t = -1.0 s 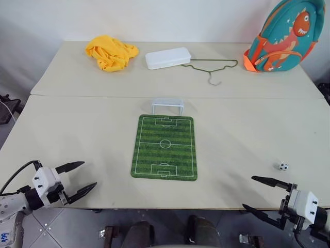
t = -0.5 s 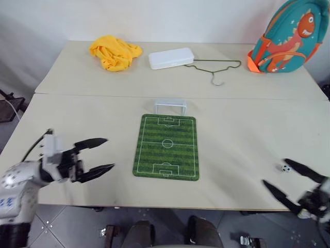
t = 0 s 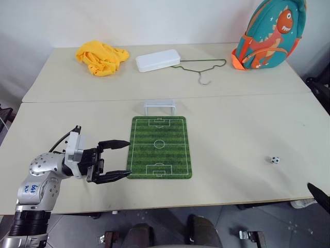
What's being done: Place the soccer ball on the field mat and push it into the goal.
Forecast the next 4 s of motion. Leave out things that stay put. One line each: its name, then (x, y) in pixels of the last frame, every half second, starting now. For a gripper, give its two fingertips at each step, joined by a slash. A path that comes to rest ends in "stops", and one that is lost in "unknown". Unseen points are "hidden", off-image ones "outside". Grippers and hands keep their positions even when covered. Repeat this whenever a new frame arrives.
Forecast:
small soccer ball: (275, 160) hidden (283, 164) (200, 152) (157, 173) (157, 169) stops
left gripper: (130, 143)/(132, 172) (139, 139)/(141, 167) (141, 134)/(144, 162) (125, 147)/(129, 173) (114, 163)/(121, 189) (114, 163)/(121, 188) (114, 161)/(121, 186) (113, 166)/(117, 192) (110, 169)/(113, 196)
right gripper: (328, 168)/(308, 183) (293, 153)/(276, 163) (280, 159)/(274, 163) (195, 147)/(195, 156) (153, 167)/(154, 177) (153, 164)/(153, 174) (153, 157)/(154, 178) (162, 178)/(163, 189) (164, 195)/(164, 199)

